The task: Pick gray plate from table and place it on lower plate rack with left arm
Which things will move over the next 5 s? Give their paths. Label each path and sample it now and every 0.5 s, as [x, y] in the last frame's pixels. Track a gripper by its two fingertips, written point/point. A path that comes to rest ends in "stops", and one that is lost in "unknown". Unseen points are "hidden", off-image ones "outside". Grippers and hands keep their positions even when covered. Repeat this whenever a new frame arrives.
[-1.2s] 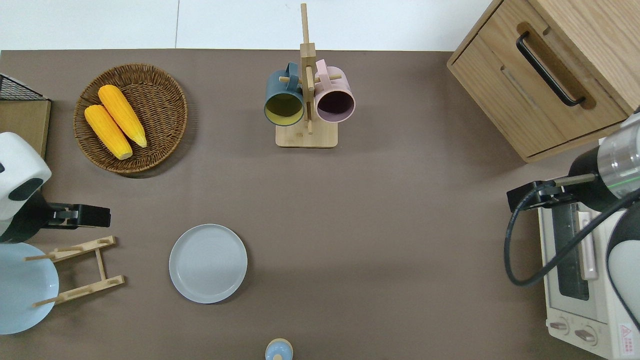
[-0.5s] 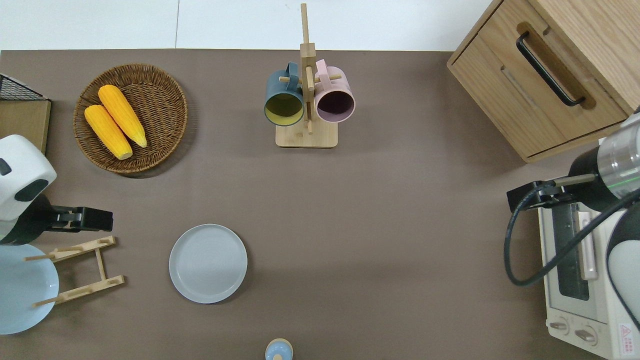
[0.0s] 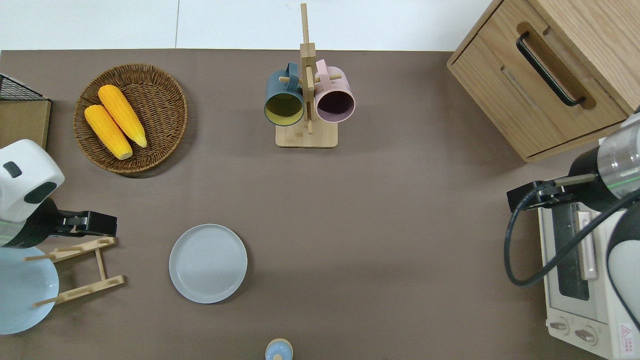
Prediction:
gray plate: [208, 263] [208, 263] [208, 263] [208, 263] [208, 263] [208, 263] [209, 263] [210, 262] [209, 259] [203, 254] [187, 249]
left gripper: [113, 225]/[117, 227] [125, 243]/[129, 245] [147, 255]/[150, 256] [170, 259]/[173, 259] [178, 263]/[181, 263] [185, 267]/[188, 266] [187, 268]/[190, 267] [186, 267]/[189, 266] [184, 262]/[186, 262] [173, 255]/[175, 255] [149, 247]/[151, 247]

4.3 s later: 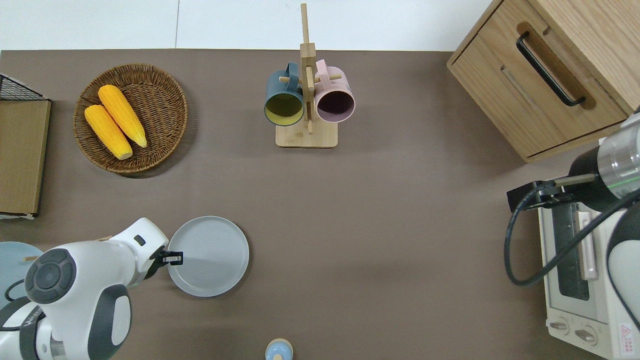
gray plate: [208, 256] [192, 251] [173, 247] [131, 255] [90, 264] [67, 273] hidden hidden [72, 277] stops
left gripper: [181, 258]/[183, 258] [157, 249]/[159, 249] [132, 243]/[134, 243] [105, 248]/[107, 248] [78, 253]/[80, 253] [60, 255]/[62, 255] [56, 252]/[58, 252] [71, 250]/[73, 250] [85, 247]/[87, 247] [86, 244]/[86, 245] [91, 240]/[87, 243]

